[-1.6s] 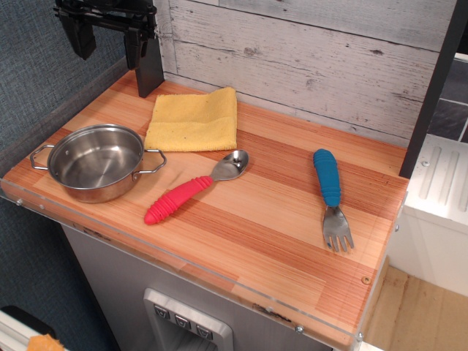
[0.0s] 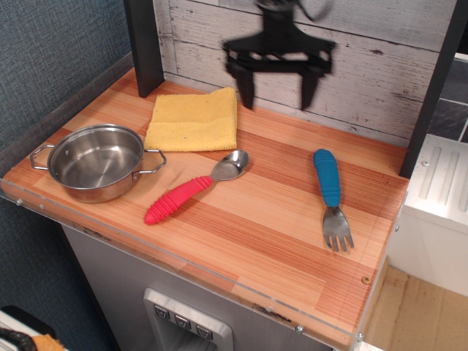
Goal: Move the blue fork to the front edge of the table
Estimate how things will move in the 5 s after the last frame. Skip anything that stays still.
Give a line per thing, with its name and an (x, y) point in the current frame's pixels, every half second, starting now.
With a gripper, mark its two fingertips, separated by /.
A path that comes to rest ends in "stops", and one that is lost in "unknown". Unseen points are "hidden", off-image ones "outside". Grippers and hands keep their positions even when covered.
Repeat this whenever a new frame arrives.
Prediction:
blue-handled fork: (332, 199) (332, 199) (332, 199) (332, 199) (334, 199) (338, 200) (328, 186) (308, 201) (291, 222) (276, 241) (271, 257)
black robot gripper: (249, 108)/(305, 110) (286, 137)/(340, 134) (299, 160)/(351, 159) (304, 174)/(354, 173) (309, 180)/(353, 179) (315, 181)/(346, 179) (299, 167)/(329, 163) (271, 190)/(295, 177) (253, 220)/(270, 200) (238, 243)/(254, 222) (233, 261)/(248, 238)

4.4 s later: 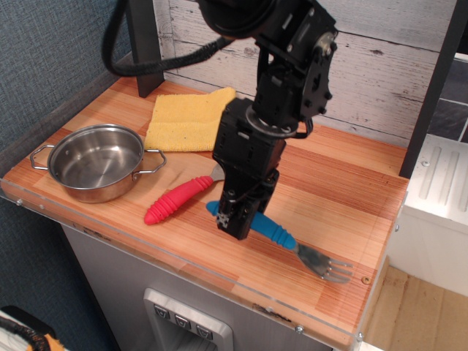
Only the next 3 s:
blue-handled fork: (278, 237) (271, 256) (270, 262) stops
black robot gripper: (240, 239)/(255, 218) (233, 258)/(248, 235) (225, 269)/(246, 241) (221, 234)/(257, 207) (226, 171)/(277, 156) (236, 119)/(287, 115) (247, 68)/(296, 73)

